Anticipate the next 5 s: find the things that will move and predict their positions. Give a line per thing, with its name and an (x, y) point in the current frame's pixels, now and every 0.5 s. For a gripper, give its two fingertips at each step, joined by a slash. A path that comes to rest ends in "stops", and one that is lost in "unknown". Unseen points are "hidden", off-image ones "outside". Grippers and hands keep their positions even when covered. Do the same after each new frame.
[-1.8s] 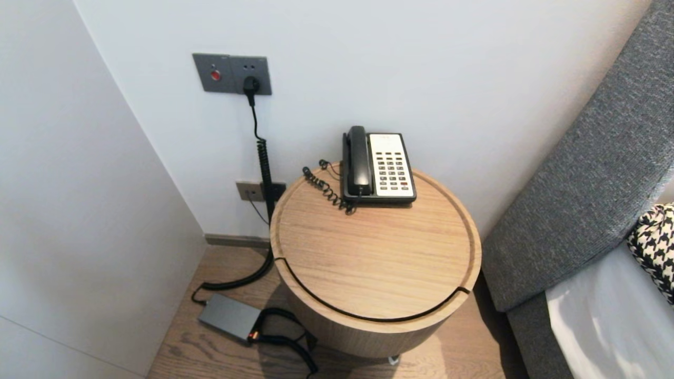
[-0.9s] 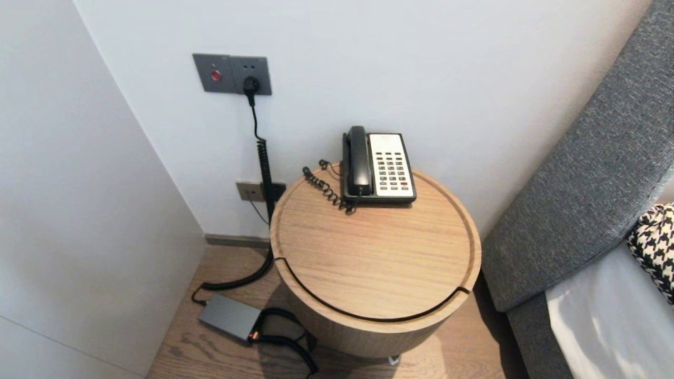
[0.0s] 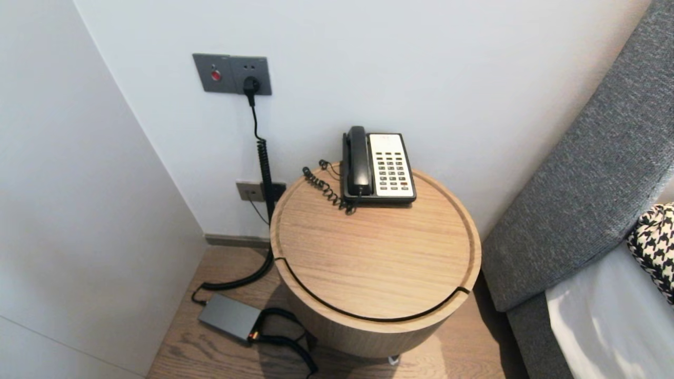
robot's left gripper: outside outside outside outside outside outside (8, 203)/(8, 202) (144, 184)/(145, 184) (245, 211)/(245, 210) (277, 232)/(278, 232) (295, 250)/(296, 250)

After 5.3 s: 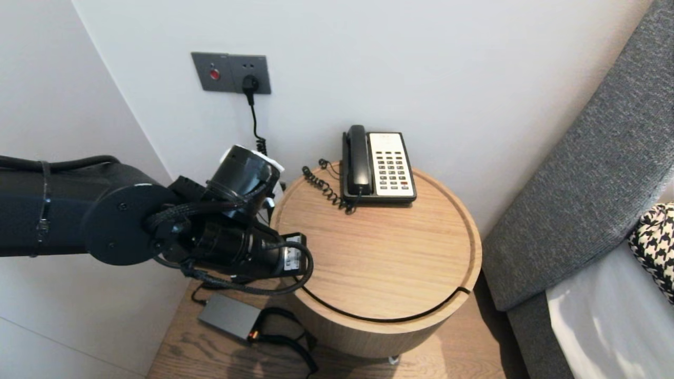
curved wooden drawer: (366, 295) (366, 295) (366, 302) (365, 312) (364, 324) (363, 335) (362, 343) (361, 350) stops
round white jar: hidden hidden hidden (351, 307) (349, 320) (348, 333) (347, 344) (346, 353) (345, 358) stops
black remote control: hidden hidden hidden (393, 308) (392, 322) (392, 335) (392, 343) (391, 350) (391, 355) stops
robot's left gripper: (302, 269)/(303, 269) (304, 279)/(305, 279) (303, 289)/(303, 289) (303, 303)/(304, 303) (304, 323)/(305, 323) (307, 349)/(308, 349) (306, 364)/(307, 365) (303, 378)/(304, 378) outside (314, 358)/(315, 358) (317, 347)/(318, 348)

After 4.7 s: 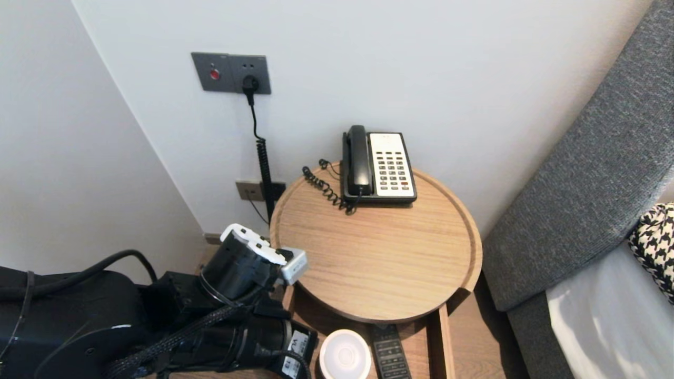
robot's left gripper: (317, 343)/(318, 343) (316, 352)/(317, 353) (307, 372)/(308, 373) outside outside (302, 358)/(303, 358) (295, 344)/(296, 345) (321, 366)/(323, 367) (301, 359)/(345, 372) (307, 355)/(369, 362) (306, 352)/(374, 360)

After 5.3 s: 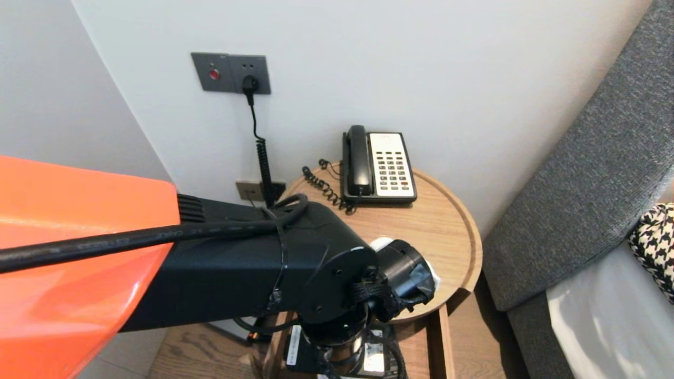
round white jar: (343, 370) (343, 370) hidden hidden hidden hidden hidden hidden hidden hidden (324, 367)
robot's left gripper: (305, 359)/(374, 367) (310, 361)/(378, 369) (311, 363)/(379, 371) (311, 364)/(377, 372) (309, 368)/(374, 376) (307, 370)/(372, 378) (307, 378)/outside outside (312, 376)/outside (308, 370)/(360, 376) (300, 362)/(355, 368)

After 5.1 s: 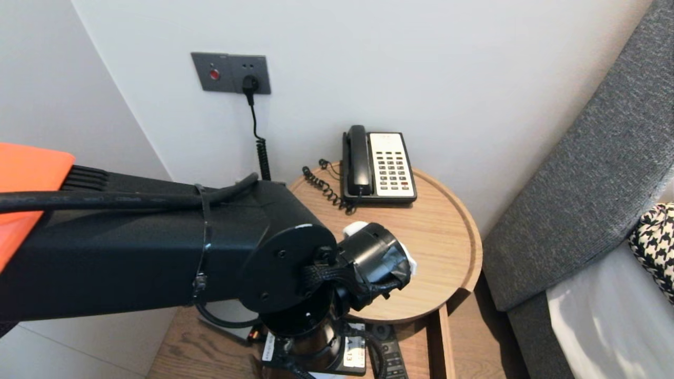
round white jar: (324, 367) (315, 328) (306, 288) (300, 257) (302, 265) (305, 270) (308, 269) (310, 268) (313, 266) (314, 263) (316, 261)
robot's left gripper: (297, 357)/(353, 363) (293, 325)/(349, 330) (286, 267)/(337, 265) (277, 256)/(324, 253) (271, 263)/(319, 261) (284, 276)/(333, 271) (289, 277)/(336, 273) (291, 275)/(337, 271) (291, 273)/(337, 269) (290, 268)/(344, 264) (283, 260)/(345, 255)

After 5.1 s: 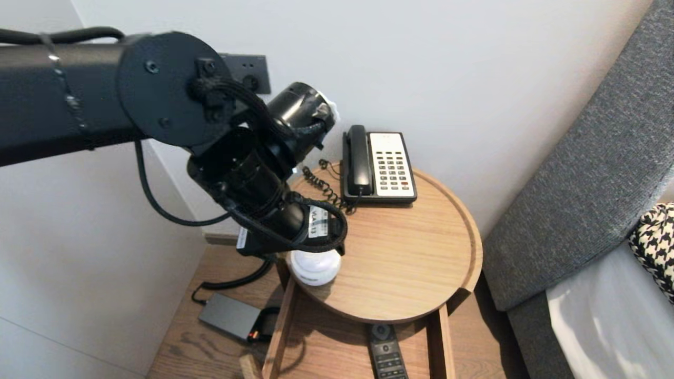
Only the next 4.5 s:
robot's left gripper: (277, 258)/(343, 251) (253, 296)/(298, 293) (285, 358)/(286, 358) (335, 337)/(337, 337) (361, 336)/(363, 336) (369, 358)/(370, 358) (361, 370)/(378, 372) (344, 374)/outside (348, 358)/(408, 364) (349, 346)/(409, 350)

